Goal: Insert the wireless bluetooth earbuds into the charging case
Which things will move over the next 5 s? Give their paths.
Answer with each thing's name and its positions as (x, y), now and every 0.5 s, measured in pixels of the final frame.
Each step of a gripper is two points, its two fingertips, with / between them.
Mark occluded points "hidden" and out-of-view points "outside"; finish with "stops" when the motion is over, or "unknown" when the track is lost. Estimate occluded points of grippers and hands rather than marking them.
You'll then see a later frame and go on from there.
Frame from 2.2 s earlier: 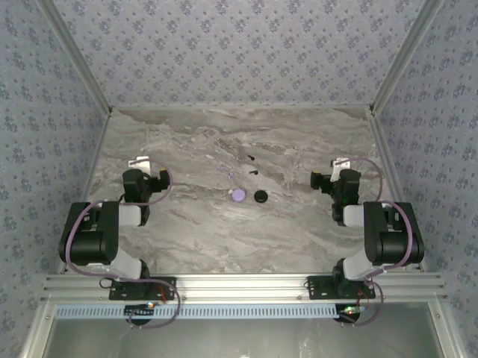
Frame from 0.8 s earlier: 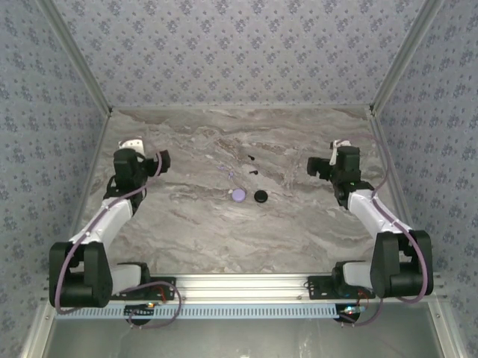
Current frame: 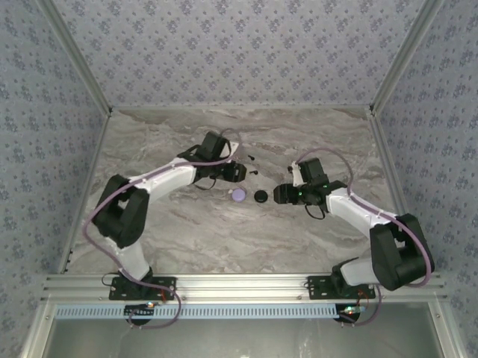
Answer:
robot's left gripper: (235, 173)/(244, 174) (253, 182)/(256, 183) (254, 186)/(256, 187) (252, 190)/(255, 191) (253, 192)/(256, 193) (252, 183)/(259, 184) (251, 185)/(259, 185) (253, 194)/(261, 193) (258, 193)/(265, 192) (262, 192)/(267, 190) (262, 191)/(265, 190)
robot's right gripper: (276, 195)/(291, 195) (270, 204)/(274, 205) (267, 203)/(270, 203) (268, 198)/(272, 199) (272, 193)/(277, 194) (276, 188)/(282, 190) (268, 191)/(274, 193) (269, 192)/(273, 194) (269, 191)/(272, 193) (271, 195)/(273, 196) (273, 192)/(278, 195)

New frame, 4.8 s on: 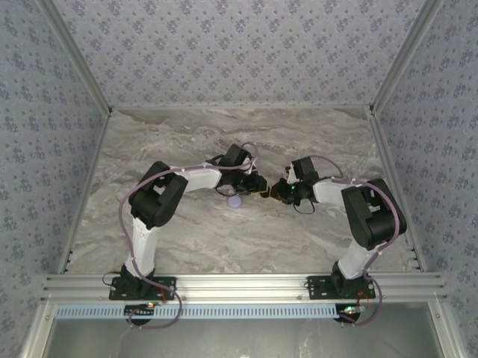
black charging case: (264, 192) (258, 189) (256, 167) (255, 160) (255, 158) (255, 159) (255, 159) (254, 158) (255, 159) (249, 163) (252, 170)
robot's left gripper: (263, 191)/(267, 190) (256, 188)/(259, 188) (252, 162)/(254, 162) (253, 158)/(254, 158) (253, 158)/(255, 158) (254, 159)/(256, 160) (252, 160)/(255, 161) (252, 160)/(256, 161) (253, 161)/(255, 162) (246, 163)/(248, 166) (251, 170)/(253, 174)
robot's right gripper: (271, 195)/(273, 196) (277, 183)/(284, 186) (270, 159)/(276, 160) (261, 158)/(264, 157) (259, 159)/(261, 158) (259, 159)/(260, 158) (259, 159)/(260, 158) (258, 158)/(259, 158) (258, 160)/(261, 159) (264, 167)/(271, 164) (258, 174)/(266, 168)

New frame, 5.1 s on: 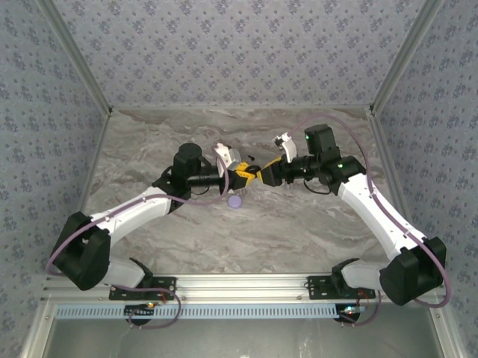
black charging case: (252, 172) (253, 174) (254, 176) (254, 175) (253, 173) (246, 172) (244, 178) (240, 181) (238, 183) stops
robot's left gripper: (252, 172)/(253, 176) (252, 174)/(254, 178) (253, 179)/(254, 183) (253, 177)/(254, 181) (250, 173)/(252, 177) (243, 177)/(245, 181) (243, 182)/(244, 185) (238, 184)/(240, 188) (236, 185)/(238, 189) stops
robot's right gripper: (258, 175)/(266, 169) (259, 173)/(268, 167) (260, 170)/(271, 164) (261, 169)/(273, 163) (264, 168)/(278, 162) (268, 167)/(281, 165) (259, 159)/(271, 159) (251, 157)/(261, 157) (250, 159)/(258, 158) stops

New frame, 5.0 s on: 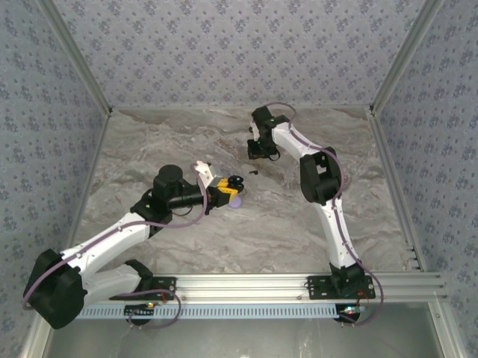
robot's right gripper: (253, 158)/(256, 158) (268, 168)/(272, 168) (276, 186)/(280, 186) (274, 194)/(282, 192) (270, 192)/(275, 191) (273, 201)/(275, 201) (279, 197)/(280, 197) (281, 191)/(282, 190) (278, 188)/(283, 186) (269, 189)/(278, 187) (270, 189)/(276, 187)

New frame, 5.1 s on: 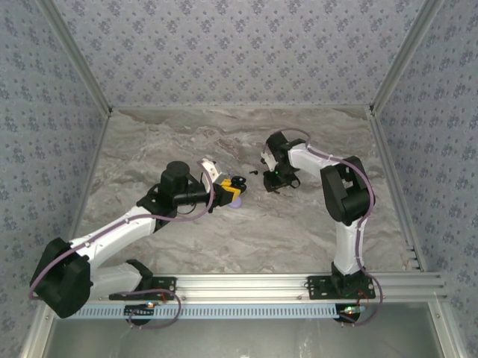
black charging case: (238, 185) (238, 185) (238, 185) (239, 186) (239, 186) (239, 186) (239, 184) (241, 174) (243, 169) (246, 165) (247, 164)
black earbud: (276, 192) (277, 192) (279, 191) (286, 189) (287, 189) (287, 189) (288, 188) (279, 175) (270, 163) (256, 162) (252, 161)
robot's left gripper: (237, 188)/(238, 191) (236, 188)/(238, 191) (236, 187)/(238, 191) (237, 188)/(239, 192) (237, 188)/(239, 192) (237, 188)/(239, 191) (237, 186)/(239, 189) (239, 177)/(242, 179) (242, 173)/(245, 175) (245, 169)/(248, 171) (247, 167)/(250, 169)
robot's right gripper: (270, 189)/(277, 187) (271, 189)/(277, 187) (275, 188)/(278, 186) (283, 185)/(288, 185) (281, 188)/(289, 185) (284, 187)/(289, 185) (286, 186)/(290, 185) (277, 170)/(280, 170) (267, 157)/(269, 157) (254, 154)/(256, 153) (250, 154)/(252, 153)

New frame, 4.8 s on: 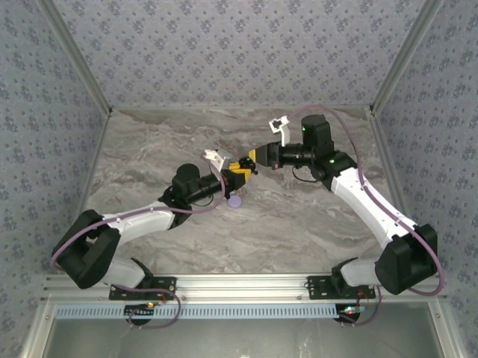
black charging case: (247, 165) (248, 163) (249, 163) (249, 163) (249, 163) (249, 163) (249, 163) (248, 164) (247, 165) (240, 170) (233, 174)
black earbud: (252, 161) (252, 160) (252, 160) (252, 160) (252, 160) (251, 162) (251, 163) hidden hidden hidden (235, 175)
robot's left gripper: (246, 168)/(249, 171) (248, 166)/(250, 168) (249, 166)/(251, 169) (249, 166)/(251, 168) (249, 166)/(251, 168) (249, 166)/(251, 168) (249, 166)/(251, 168) (249, 166)/(251, 168) (248, 168)/(251, 171) (241, 172)/(243, 175) (232, 178)/(235, 180)
robot's right gripper: (250, 154)/(252, 153) (250, 154)/(252, 153) (250, 153)/(252, 153) (250, 153)/(252, 152) (250, 153)/(252, 153) (249, 155)/(251, 154) (250, 156)/(252, 155) (249, 158)/(253, 156) (249, 160)/(257, 157) (261, 150)/(275, 149) (264, 156)/(277, 156)

